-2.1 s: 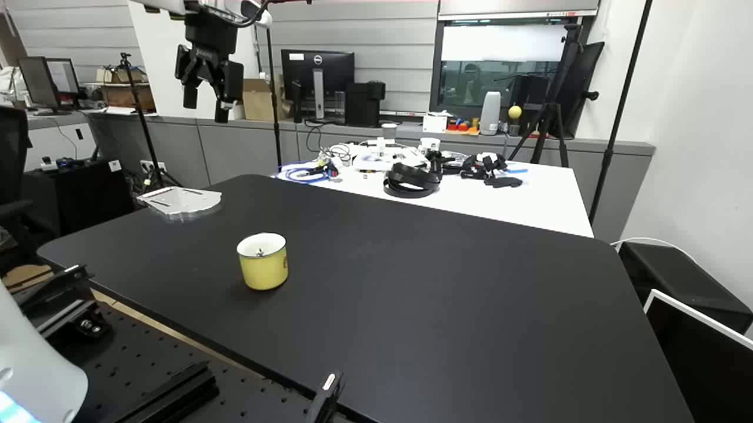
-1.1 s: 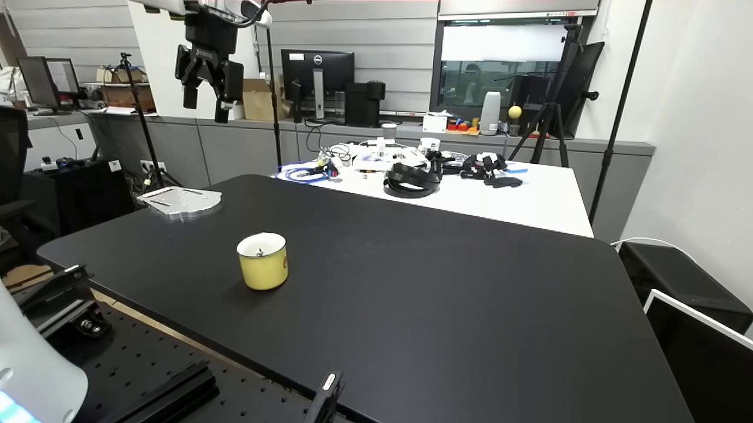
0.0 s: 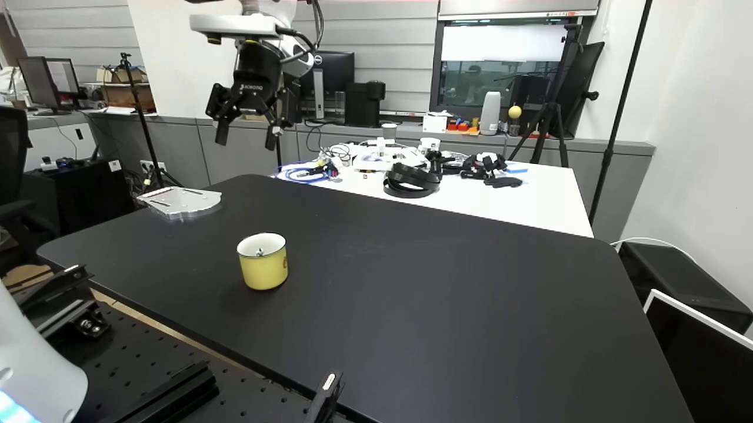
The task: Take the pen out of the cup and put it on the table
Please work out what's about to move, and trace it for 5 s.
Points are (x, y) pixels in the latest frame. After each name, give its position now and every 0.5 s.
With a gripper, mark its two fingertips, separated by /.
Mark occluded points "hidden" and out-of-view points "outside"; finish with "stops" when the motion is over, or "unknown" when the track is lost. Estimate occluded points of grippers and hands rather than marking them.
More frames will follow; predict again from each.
gripper: (269, 149)/(224, 144) (282, 170)/(233, 161) (290, 197)/(240, 187) (292, 217)/(242, 206) (296, 224)/(246, 212) (302, 228)/(255, 217) (302, 228)/(255, 217) (301, 229)/(253, 218) (291, 237)/(242, 226) (283, 253)/(235, 241) (282, 258)/(233, 247)

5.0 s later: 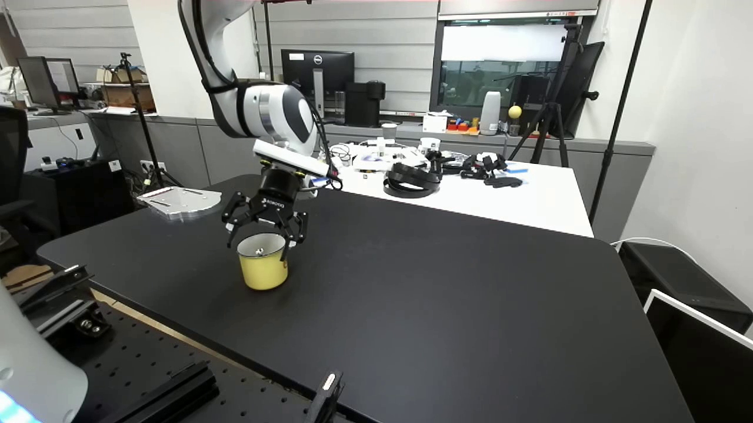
black and white marker pen: (260, 263) (260, 263) (260, 263) (257, 263) (251, 251) (246, 218) (255, 196) (296, 192) (329, 219) (345, 238) (347, 249)
gripper: (282, 258)/(233, 247) (279, 260)/(238, 251) (266, 261)/(250, 258) (262, 261)/(254, 259) (255, 248)/(247, 246) (249, 216)/(241, 213) (256, 187)/(247, 184) (298, 201)/(291, 199) (332, 229)/(326, 229) (347, 242)/(341, 243) (350, 250)/(335, 250)

